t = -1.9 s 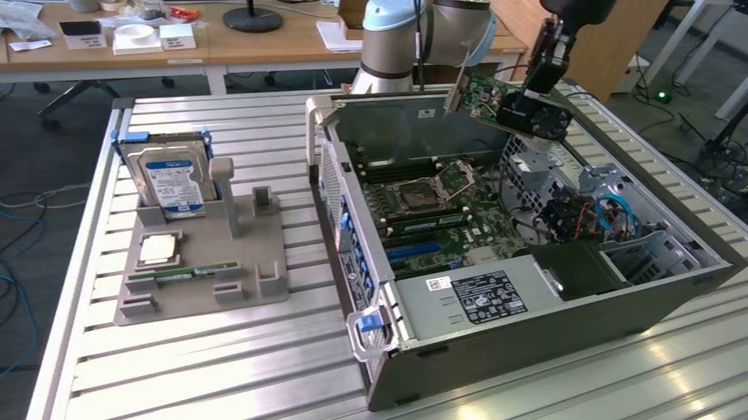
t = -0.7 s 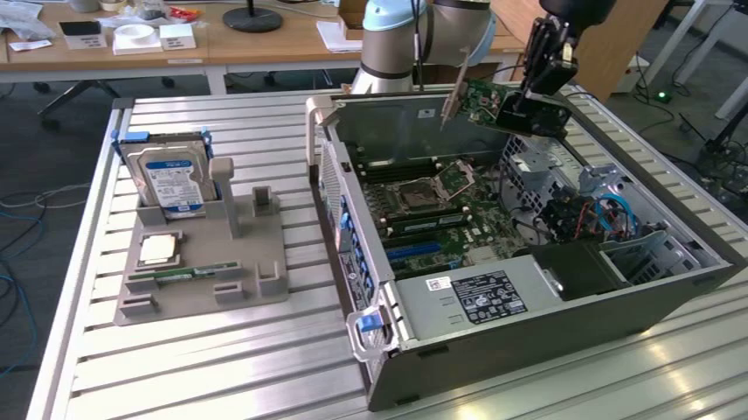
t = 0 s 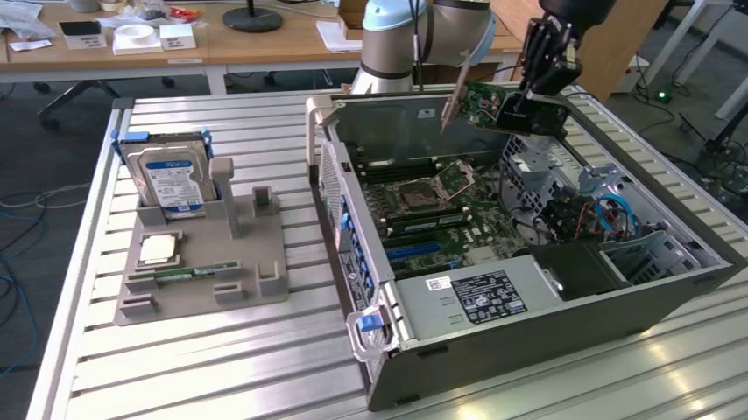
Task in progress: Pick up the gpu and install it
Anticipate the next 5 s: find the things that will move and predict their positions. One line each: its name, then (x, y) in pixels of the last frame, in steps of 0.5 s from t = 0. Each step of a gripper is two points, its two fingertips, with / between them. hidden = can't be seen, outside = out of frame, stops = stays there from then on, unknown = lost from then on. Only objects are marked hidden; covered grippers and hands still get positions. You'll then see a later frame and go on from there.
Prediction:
graphics card: (507, 108) (507, 109) (506, 110) (506, 111) (505, 111) (505, 112) (504, 114) (503, 116) (502, 118) stops

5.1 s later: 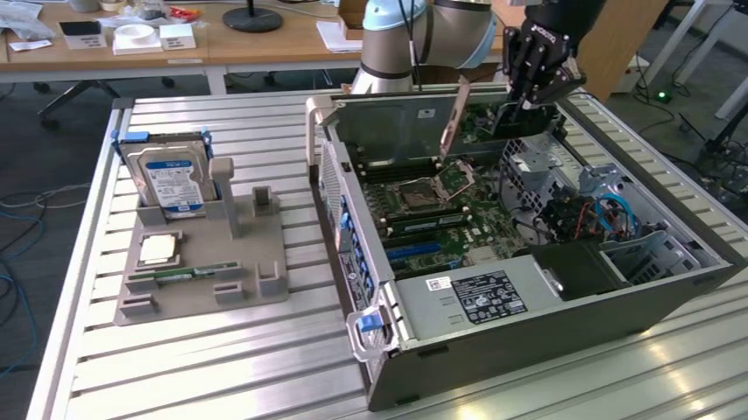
graphics card: (498, 121) (499, 124) (499, 127) (498, 130) (496, 131) (492, 133) (490, 134) (490, 134) (486, 139) (483, 144) (480, 148)
robot gripper: (519, 119)/(515, 113) (520, 122)/(516, 116) (521, 125)/(517, 119) (520, 127)/(517, 121) (518, 128)/(514, 123) (513, 131)/(510, 125) (511, 132)/(507, 126) (511, 132)/(507, 126) (507, 137)/(504, 131) (504, 142)/(500, 136) (501, 146)/(498, 140)

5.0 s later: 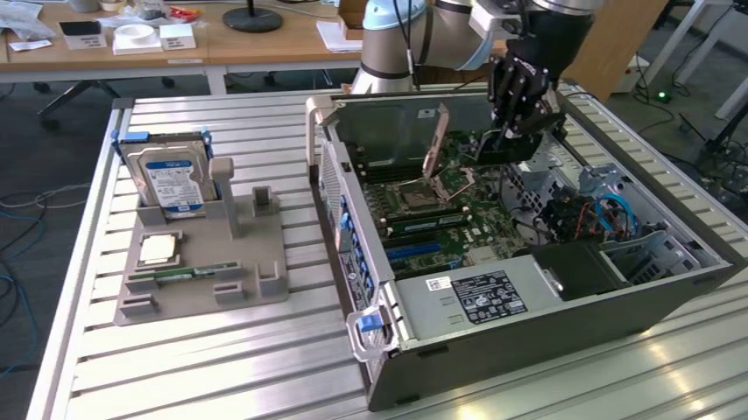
graphics card: (480, 148) (478, 153) (475, 157) (472, 160) (468, 164) (465, 168) (464, 170) (464, 172) (463, 175) stops
robot gripper: (501, 146)/(498, 140) (499, 150)/(495, 144) (496, 155)/(493, 149) (493, 159)/(490, 153) (489, 163)/(486, 157) (486, 167)/(482, 161) (485, 169)/(482, 163) (484, 171)/(481, 165) (483, 174)/(479, 168) stops

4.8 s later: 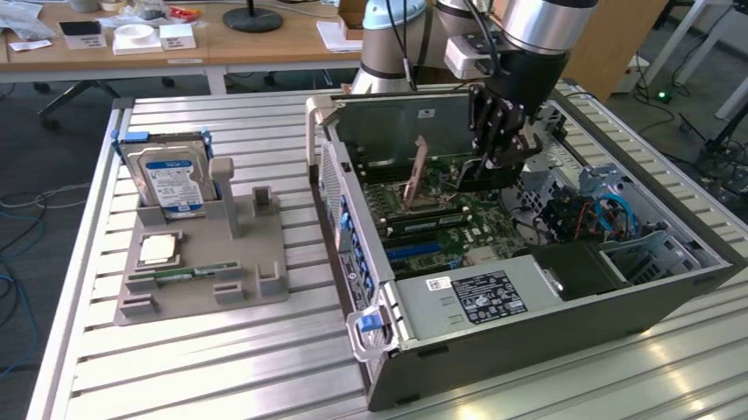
graphics card: (462, 176) (459, 180) (457, 183) (455, 185) (453, 186) (451, 187) (450, 189) (448, 191) stops
robot gripper: (482, 175)/(478, 169) (478, 179)/(474, 173) (476, 182)/(472, 176) (474, 184)/(470, 178) (471, 185)/(468, 179) (470, 187)/(466, 181) (468, 189)/(465, 183) (467, 191)/(464, 185) (466, 192)/(462, 187) stops

